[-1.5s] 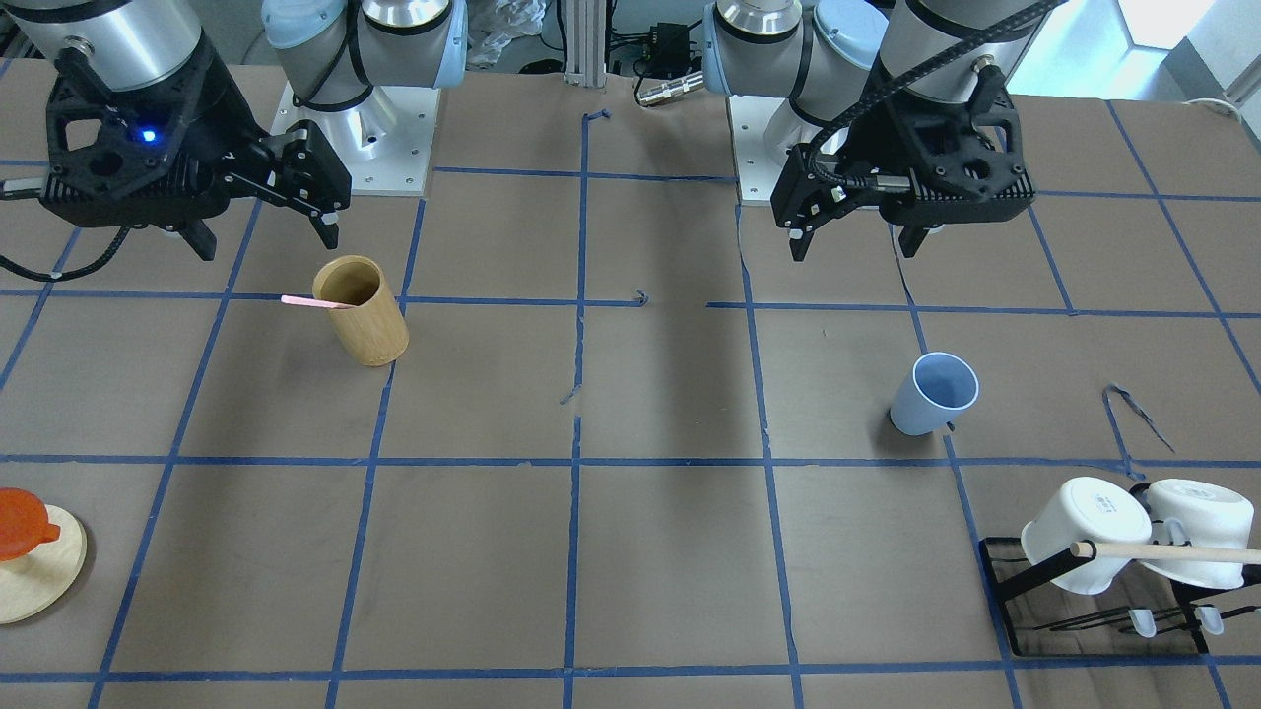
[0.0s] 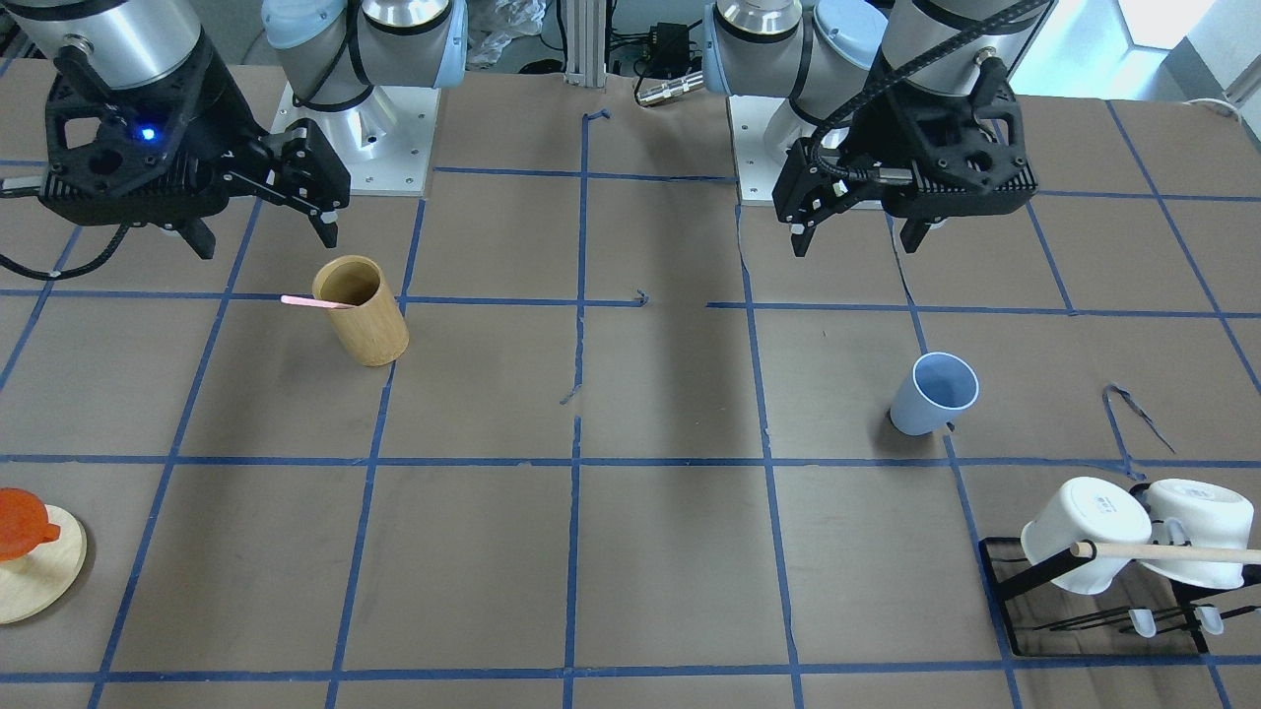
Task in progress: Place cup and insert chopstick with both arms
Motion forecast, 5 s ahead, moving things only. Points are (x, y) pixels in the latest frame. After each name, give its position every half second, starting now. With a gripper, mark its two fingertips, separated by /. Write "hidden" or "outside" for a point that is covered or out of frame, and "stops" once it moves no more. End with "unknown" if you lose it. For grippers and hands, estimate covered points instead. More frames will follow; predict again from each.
robot's left gripper: (901, 244)/(802, 249) (902, 244)/(803, 248) (902, 244)/(803, 248) (904, 245)/(805, 248) (904, 245)/(805, 247) (906, 243)/(807, 246) (914, 252)/(819, 257) (926, 288)/(842, 289) (940, 341)/(866, 338) (940, 365)/(875, 363) (913, 374)/(897, 373)
robot's right gripper: (329, 239)/(217, 249) (329, 239)/(217, 249) (329, 239)/(217, 249) (329, 239)/(217, 249) (329, 240)/(217, 249) (329, 239)/(217, 249) (329, 239)/(217, 249) (334, 240)/(224, 249) (344, 263)/(246, 264) (337, 281)/(254, 269) (342, 293)/(268, 275)

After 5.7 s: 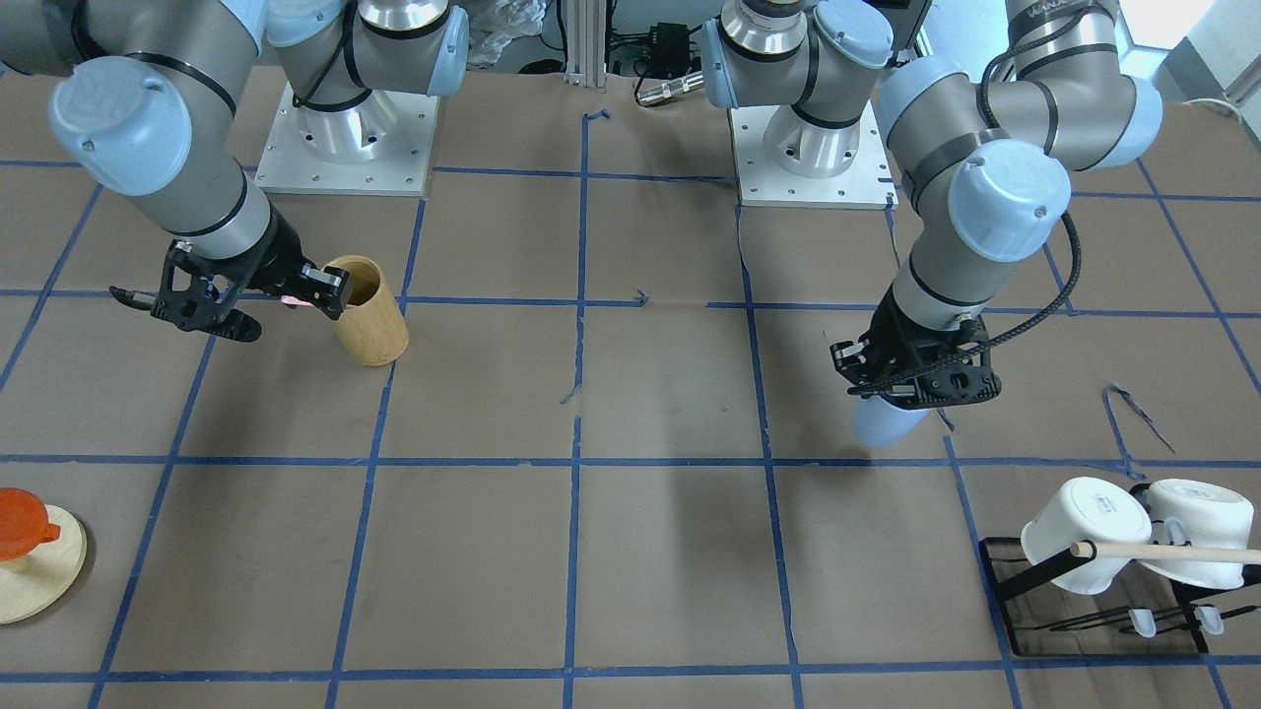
light blue cup: (893, 408) (798, 426) (701, 452) (603, 477) (583, 491) (583, 501) stops
pink chopstick: (325, 303) (316, 301) (295, 295) (274, 289) (264, 293) (256, 300) (258, 314) (307, 365) (417, 393) (528, 420) (566, 443)
robot's left gripper: (886, 385)/(883, 385) (769, 403)/(766, 403) (651, 409)/(648, 410) (579, 435)/(576, 436) (561, 487)/(558, 489) (572, 502)/(566, 504) (615, 484)/(546, 511) (749, 424)/(658, 443) (864, 274)/(765, 273) (897, 236)/(801, 237) (918, 243)/(822, 246)
robot's right gripper: (340, 310)/(295, 298) (322, 306)/(312, 303) (301, 307)/(294, 306) (259, 287)/(251, 285) (226, 274)/(217, 272) (222, 280)/(213, 278) (224, 297)/(215, 296) (310, 365)/(300, 365) (457, 402)/(447, 403) (541, 409)/(532, 409) (573, 424)/(564, 424)

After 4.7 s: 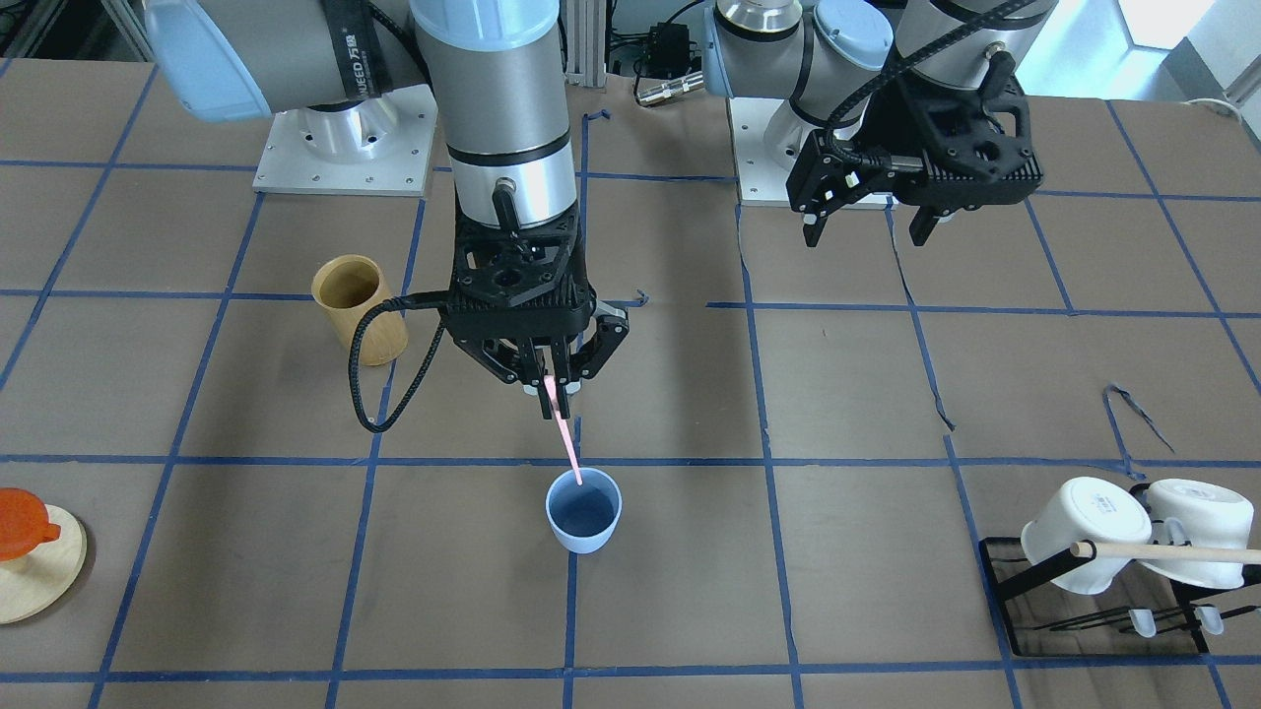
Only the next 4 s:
pink chopstick: (564, 429) (567, 449) (570, 468) (568, 499) (564, 535) stops
robot's right gripper: (558, 409)/(549, 410) (576, 435)/(567, 435) (573, 460)/(564, 460) (575, 461)/(559, 461) (569, 445)/(525, 442) (422, 333)/(355, 336) (352, 229)/(271, 246) (364, 203)/(260, 227) (350, 192)/(245, 207)

